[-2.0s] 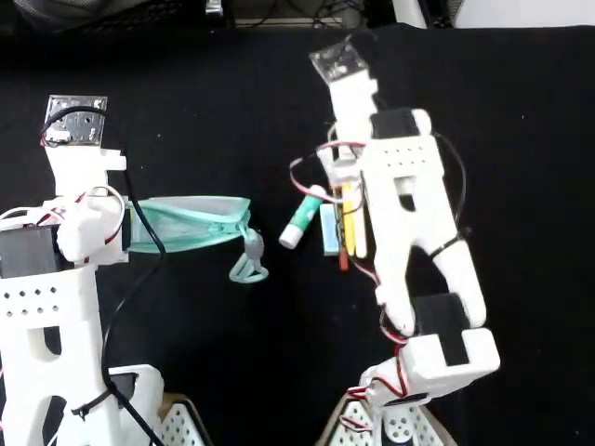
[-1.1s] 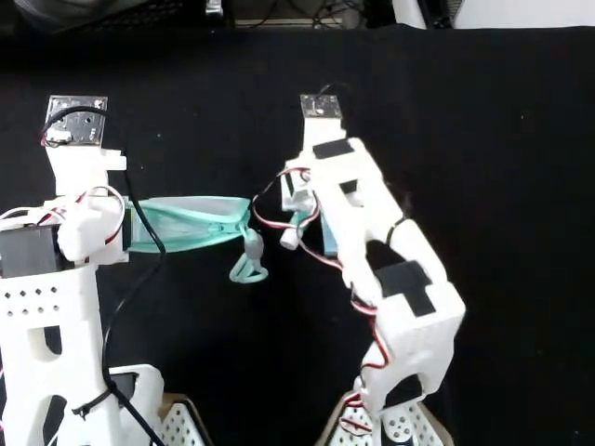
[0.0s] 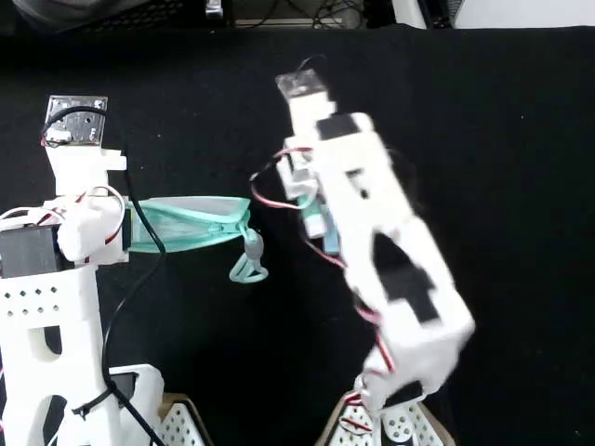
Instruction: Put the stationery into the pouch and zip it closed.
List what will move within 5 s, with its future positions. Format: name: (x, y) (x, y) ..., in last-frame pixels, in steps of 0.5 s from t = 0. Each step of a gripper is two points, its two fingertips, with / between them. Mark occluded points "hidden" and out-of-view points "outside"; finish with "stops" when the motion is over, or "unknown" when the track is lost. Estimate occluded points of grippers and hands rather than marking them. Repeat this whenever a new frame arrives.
green and white glue stick: (309, 205) (410, 243) (437, 253) (445, 249) (453, 240) (422, 221) (286, 207) (184, 224) (163, 226) (170, 225) (165, 222)
right gripper: (297, 196)/(316, 191) (399, 232)/(419, 229) (425, 246)/(446, 242) (433, 242)/(453, 238) (439, 231)/(461, 226) (402, 206)/(428, 198) (259, 197)/(288, 176) (157, 232)/(175, 199) (137, 238)/(154, 201) (175, 215)/(200, 179) (254, 198)/(292, 167)

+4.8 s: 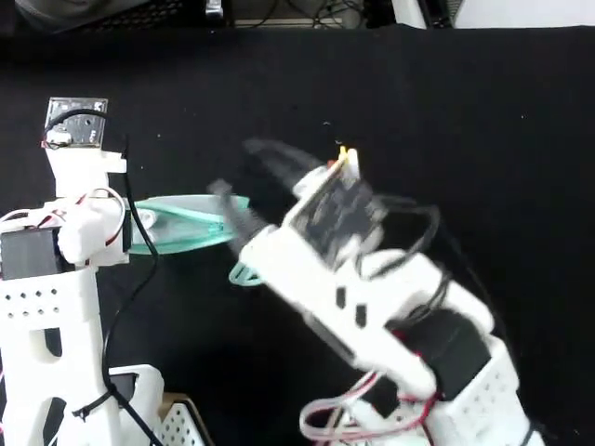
light blue eraser: hidden hidden (329, 230) (329, 230) (327, 226) (323, 209) (320, 182) (243, 204) (164, 249) (163, 232) (164, 223)
right gripper: (214, 184)/(246, 145) (314, 218)/(360, 200) (314, 236)/(348, 222) (313, 231)/(341, 220) (314, 224)/(335, 216) (311, 204)/(331, 198) (305, 183)/(328, 172) (223, 207)/(247, 185) (142, 260)/(156, 228) (143, 243)/(156, 213) (153, 225)/(168, 196)

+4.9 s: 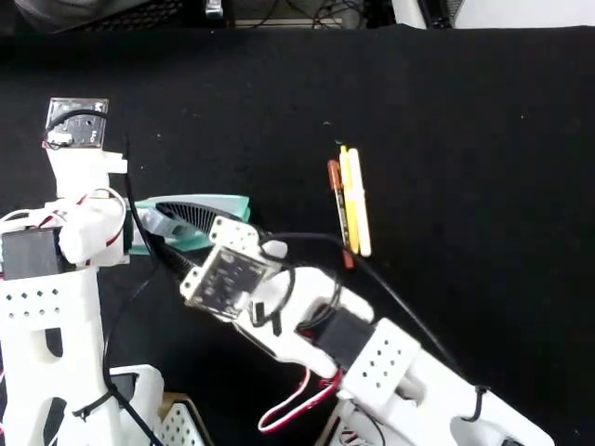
red-brown marker: (341, 215) hidden hidden (341, 215) (341, 215) (343, 220) (342, 231) (339, 235) (344, 231) (359, 224) (324, 217)
right gripper: (144, 233)/(156, 205) (191, 191)/(216, 161) (255, 162)/(292, 134) (354, 181)/(397, 173) (323, 193)/(352, 185) (324, 195)/(342, 189) (322, 207)/(336, 202) (320, 216)/(332, 210) (325, 212)/(338, 205) (339, 203)/(352, 195) (294, 199)/(311, 187)

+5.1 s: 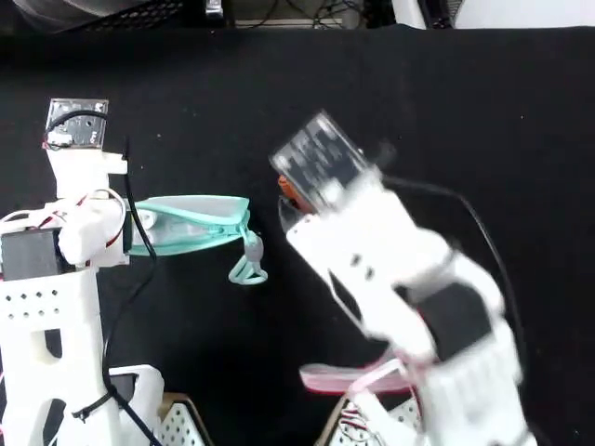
red-brown marker: (314, 216) (222, 227) (168, 233) (170, 229) (171, 225) stops
right gripper: (282, 199)/(299, 186) (196, 222)/(214, 199) (150, 237)/(170, 204) (163, 240)/(187, 199) (176, 243)/(204, 194) (212, 206)/(235, 171) (342, 194)/(394, 180) (336, 184)/(379, 173) (339, 182)/(371, 175) (341, 174)/(364, 169) (340, 178)/(357, 173)

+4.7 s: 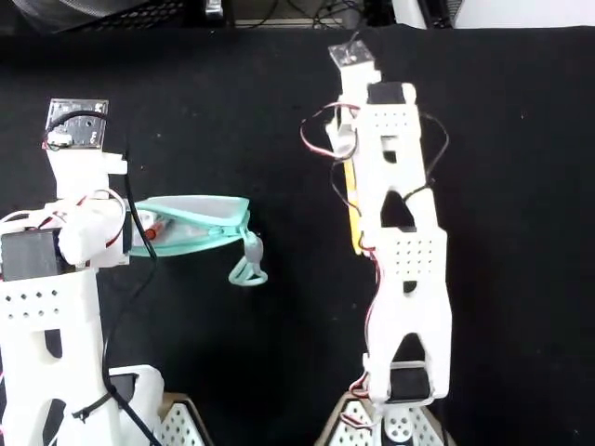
yellow pen: (352, 200) (352, 208) (351, 217) (350, 222) (351, 220) (361, 196) (353, 171) (310, 183) (238, 207) (196, 215) (185, 224)
right gripper: (342, 169)/(362, 164) (339, 184)/(355, 178) (335, 199)/(348, 192) (333, 206)/(344, 198) (334, 203)/(345, 196) (342, 178)/(353, 170) (326, 146)/(341, 137) (277, 159)/(297, 144) (209, 198)/(226, 177) (173, 210)/(187, 189) (163, 224)/(177, 202)

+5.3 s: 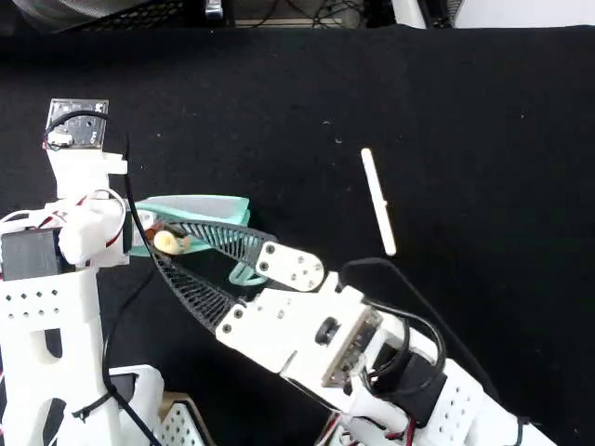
yellow pen: (175, 243) (191, 238) (181, 230) (175, 226) stops
white pen: (378, 202) (378, 202) (378, 202) (378, 202) (380, 203) (383, 207) (386, 210) (387, 211) (393, 193) hidden hidden
right gripper: (150, 247)/(164, 223) (173, 244)/(188, 216) (284, 202)/(319, 184) (353, 179)/(397, 168) (359, 183)/(393, 175) (362, 186)/(385, 179) (365, 189)/(377, 182) (365, 190)/(376, 183) (371, 165)/(382, 159) (363, 125)/(377, 119) (270, 169)/(287, 151)

